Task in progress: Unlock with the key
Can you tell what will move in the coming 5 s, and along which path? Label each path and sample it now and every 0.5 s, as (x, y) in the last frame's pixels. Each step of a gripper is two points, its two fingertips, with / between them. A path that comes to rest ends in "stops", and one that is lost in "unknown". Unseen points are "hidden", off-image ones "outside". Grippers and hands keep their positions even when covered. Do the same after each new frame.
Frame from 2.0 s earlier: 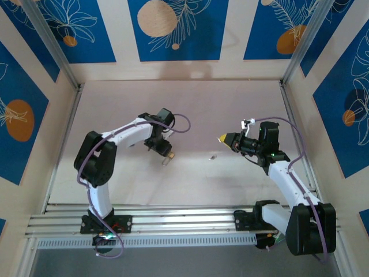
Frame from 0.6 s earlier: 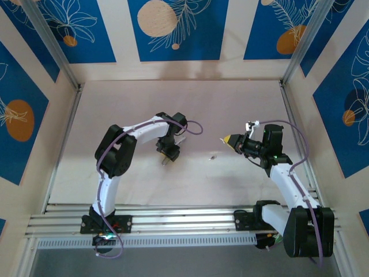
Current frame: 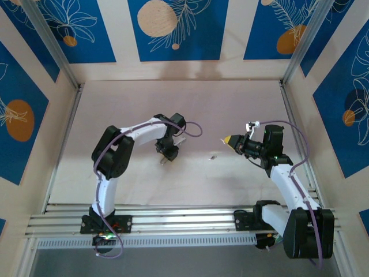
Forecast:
small silver key: (223, 141) (223, 143) (220, 144) (212, 141) hidden hidden hidden hidden hidden hidden hidden
robot's left gripper: (167, 156)/(171, 159) (178, 147)/(182, 150) (182, 145)/(185, 149) (188, 142)/(191, 147) (195, 143)/(198, 148) (196, 144)/(198, 149) stops
robot's right gripper: (226, 140)/(226, 140) (226, 142)/(226, 142) (222, 143)/(223, 143) (215, 140)/(215, 140) (213, 142)/(213, 142) (209, 144)/(209, 144) stops

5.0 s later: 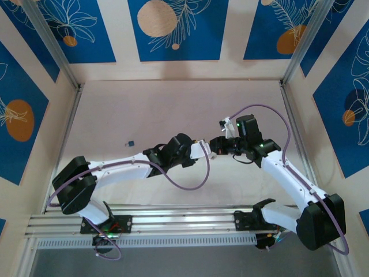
robot's right gripper: (208, 145)/(208, 145) (207, 148)/(207, 148) (207, 149)/(207, 149) (205, 148)/(206, 148) (205, 147)/(205, 147) (208, 144)/(209, 144) (212, 140)/(216, 140) (215, 138)/(220, 139) (214, 141)/(217, 142) (210, 143)/(213, 143) (209, 142)/(212, 143)

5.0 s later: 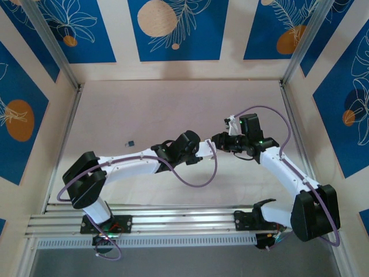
brass padlock with long shackle: hidden hidden (216, 156) (215, 159) (208, 158) (208, 158) (207, 157) (206, 156) (205, 156) (201, 155) (197, 154)
small key on a ring: (213, 158) (214, 165) (215, 173) stops
robot's left gripper: (201, 145)/(202, 147) (202, 144)/(203, 146) (195, 137)/(197, 141) (191, 139)/(193, 143) (190, 140)/(193, 145) (205, 133)/(211, 140) (206, 149)/(214, 154) (204, 153)/(211, 158) (205, 153)/(209, 157) (204, 152)/(207, 155) (198, 147)/(201, 151)
robot's right gripper: (209, 142)/(212, 143) (211, 142)/(215, 143) (220, 150)/(228, 154) (208, 152)/(216, 155) (205, 150)/(213, 154) (227, 138)/(234, 144) (242, 141)/(249, 149) (242, 141)/(248, 149) (242, 140)/(248, 149) (240, 141)/(246, 148) (231, 141)/(237, 147)

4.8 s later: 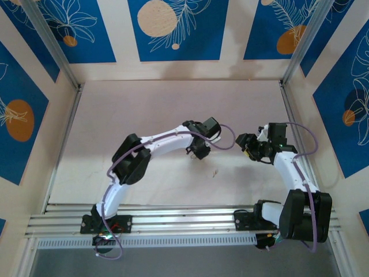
robot's left gripper: (199, 149)/(202, 154) (195, 148)/(198, 153) (198, 144)/(201, 149) (198, 144)/(200, 149) (198, 145)/(200, 149) (197, 145)/(200, 149) (196, 139)/(198, 143) (195, 136)/(196, 139) (195, 134)/(196, 138) (198, 136)/(199, 139) (200, 139)/(202, 142)
robot's right gripper: (236, 141)/(242, 149) (219, 143)/(222, 145) (205, 139)/(207, 140) (202, 140)/(205, 141) (201, 141)/(203, 142) (202, 141)/(202, 142) (201, 137)/(201, 137) (200, 135)/(200, 135) (200, 133)/(200, 133) (202, 134)/(205, 138) (213, 132)/(219, 137)

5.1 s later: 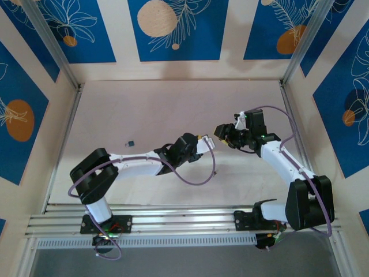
brass padlock with long shackle: hidden hidden hidden hidden hidden (194, 145) (189, 148) (185, 152) (186, 155) stops
robot's left gripper: (200, 140)/(202, 143) (201, 141)/(203, 144) (202, 144)/(203, 148) (203, 145)/(204, 149) (199, 139)/(205, 151) (175, 126)/(186, 136) (173, 125)/(184, 135) (172, 125)/(184, 134) (172, 126)/(183, 135) stops
robot's right gripper: (214, 133)/(219, 138) (209, 138)/(214, 141) (204, 143)/(209, 145) (204, 144)/(206, 145) (204, 144)/(206, 145) (198, 141)/(200, 142) (192, 143)/(193, 144) (189, 149)/(191, 149) (191, 154)/(192, 154) (193, 150)/(195, 151) (196, 150)/(204, 154)

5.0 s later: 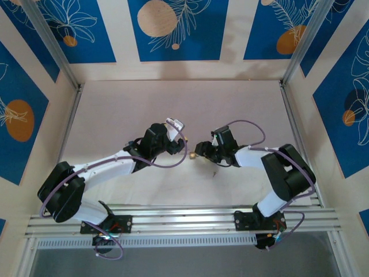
brass padlock with long shackle: (188, 155) (186, 154) (185, 152) (183, 150) (179, 136) stops
small silver key: (197, 155) hidden hidden hidden hidden hidden (187, 135) stops
robot's left gripper: (172, 128)/(184, 137) (150, 123)/(168, 128) (135, 129)/(154, 131) (135, 129)/(153, 131) (133, 128)/(152, 130) (124, 118)/(145, 119) (116, 130)/(133, 126) (122, 137)/(137, 133) (126, 142)/(138, 139) (132, 147)/(142, 144) (128, 146)/(137, 144)
robot's right gripper: (196, 150)/(204, 154) (190, 154)/(202, 153) (189, 159)/(197, 157) (188, 154)/(194, 153) (182, 142)/(188, 142) (175, 136)/(187, 135) (178, 130)/(191, 129) (200, 145)/(216, 145) (202, 144)/(217, 144) (201, 143)/(216, 144) (201, 146)/(214, 146)

